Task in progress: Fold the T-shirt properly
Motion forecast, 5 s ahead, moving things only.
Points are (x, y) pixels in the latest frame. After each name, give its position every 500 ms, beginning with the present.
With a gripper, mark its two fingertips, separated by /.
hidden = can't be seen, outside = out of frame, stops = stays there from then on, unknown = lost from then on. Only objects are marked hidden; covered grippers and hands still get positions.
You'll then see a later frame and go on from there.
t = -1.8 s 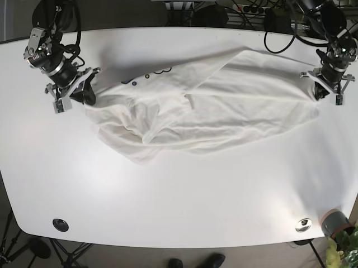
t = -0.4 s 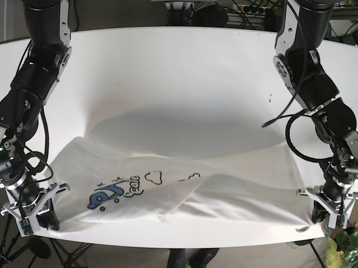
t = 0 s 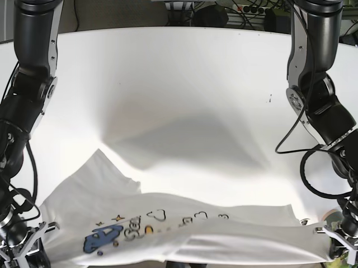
white T-shirt with colorful print: (171, 224) (176, 227) (179, 172) (181, 139) (180, 138) (180, 138) (180, 138) (180, 138) (180, 138) (190, 133) (194, 141)
robot's left gripper: (331, 260)/(330, 260) (331, 238)/(331, 238) (321, 187)/(320, 187) (314, 142)/(314, 142) (299, 128)/(294, 127) (277, 122)/(263, 119) (267, 110)/(253, 106) (273, 102)/(258, 98) (264, 105)/(252, 101) (276, 103)/(275, 103) (300, 156)/(299, 156)
robot's right gripper: outside (46, 258)/(45, 259) (55, 194)/(54, 194) (67, 143)/(65, 143) (73, 127)/(72, 127) (73, 127)/(72, 127) (73, 127)/(72, 127) (74, 127)/(73, 127) (74, 127)/(73, 127) (77, 127)/(76, 127) (82, 167)/(81, 168)

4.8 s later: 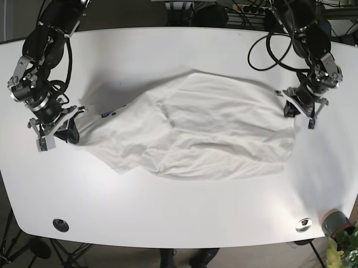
white T-shirt with colorful print: (199, 129) (186, 159) (177, 192) (180, 224) (183, 201) (188, 159) (201, 142) (204, 122) (204, 116) stops
robot's left gripper: (290, 124)/(289, 124) (309, 194)/(308, 194) (325, 230)/(324, 230) (356, 266)/(356, 266) (337, 225)/(336, 225) (323, 162)/(323, 162) (324, 121)/(323, 121) (321, 97)/(320, 96) (327, 93)/(317, 91) (331, 93)/(316, 90) (328, 118)/(312, 115)
robot's right gripper: (78, 144)/(76, 145) (78, 198)/(77, 198) (66, 242)/(65, 242) outside (69, 225)/(67, 226) (74, 161)/(73, 161) (82, 119)/(81, 119) (87, 89)/(86, 89) (97, 81)/(77, 85) (96, 92)/(75, 96) (89, 127)/(71, 125)

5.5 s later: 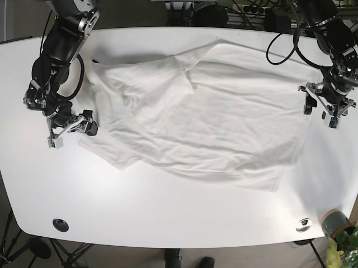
white T-shirt with colorful print: (204, 113) (204, 113) (204, 113) (203, 114) (202, 114) (202, 114) (201, 115) (199, 116) (196, 117) (186, 160) (182, 204)
robot's left gripper: (323, 119)/(307, 115) (322, 119)/(307, 115) (328, 131)/(312, 128) (320, 166)/(305, 168) (302, 180)/(283, 185) (296, 168)/(278, 172) (284, 165)/(274, 167) (279, 165)/(278, 165) (285, 178)/(285, 178) (296, 209)/(295, 209) (310, 251)/(309, 251)
robot's right gripper: (94, 134)/(76, 130) (105, 143)/(88, 138) (98, 140)/(97, 140) (94, 141)/(93, 140) (94, 140)/(94, 140) (95, 140)/(95, 139) (95, 140)/(95, 139) (95, 140)/(94, 140) (88, 165)/(88, 165) (74, 213)/(73, 213) outside

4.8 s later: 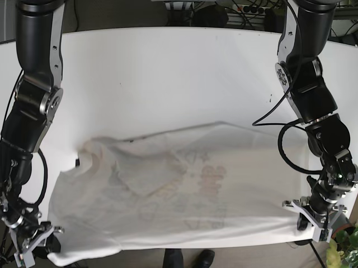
white T-shirt with colorful print: (179, 193) (186, 222) (187, 230) (182, 198) (183, 156) (187, 145) (199, 145) (203, 140) (208, 136) (213, 132) (213, 132)
robot's left gripper: (303, 233)/(302, 233) outside (326, 245)/(325, 245) (310, 189)/(310, 189) (303, 138)/(303, 137) (309, 117)/(308, 116) (314, 113)/(314, 113) (323, 107)/(322, 108) (333, 100)/(322, 101) (340, 93)/(325, 96) (340, 95)/(324, 98)
robot's right gripper: (57, 253)/(56, 253) outside outside (44, 204)/(44, 204) (57, 139)/(56, 139) (65, 116)/(64, 116) (72, 136)/(71, 137) (93, 141)/(92, 141) (102, 133)/(102, 133) (102, 134)/(83, 135) (104, 110)/(84, 114)

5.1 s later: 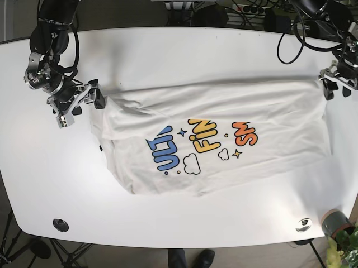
white T-shirt with colorful print: (213, 132) (213, 132) (213, 132) (213, 132) (212, 132) (212, 131) (213, 130) (214, 130) (214, 130) (213, 129) (208, 123)
robot's left gripper: (345, 97)/(329, 100) (335, 96)/(320, 98) (332, 101)/(317, 102) (315, 102)/(310, 103) (319, 98)/(314, 98) (326, 94)/(321, 94) (333, 93)/(325, 94) (337, 94)/(323, 95) (331, 92)/(317, 92) (319, 95)/(317, 95) (324, 93)/(324, 93)
robot's right gripper: (103, 108)/(82, 112) (101, 103)/(82, 109) (109, 95)/(87, 101) (119, 99)/(98, 105) (100, 115)/(98, 116) (99, 117)/(87, 121) (95, 110)/(80, 113) (100, 103)/(85, 105) (108, 105)/(94, 107) (103, 102)/(102, 102) (90, 95)/(89, 95)

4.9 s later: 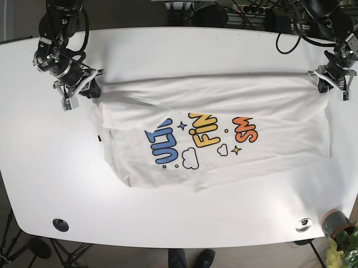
white T-shirt with colorful print: (210, 126) (201, 112) (197, 104) stops
robot's left gripper: (323, 92)/(323, 92) (319, 90)/(319, 90) (318, 79)/(317, 79) (325, 78)/(315, 77) (333, 95)/(322, 94) (318, 96)/(307, 95) (317, 92)/(306, 91) (315, 88)/(304, 87) (314, 83)/(304, 83) (315, 84)/(305, 83) (316, 87)/(306, 87)
robot's right gripper: (96, 96)/(94, 96) (80, 74)/(78, 74) (80, 58)/(78, 59) (84, 57)/(72, 60) (86, 65)/(66, 68) (95, 73)/(75, 76) (114, 68)/(95, 72) (104, 80)/(103, 80) (104, 94)/(103, 94) (104, 95)/(97, 96) (92, 97)/(76, 101)

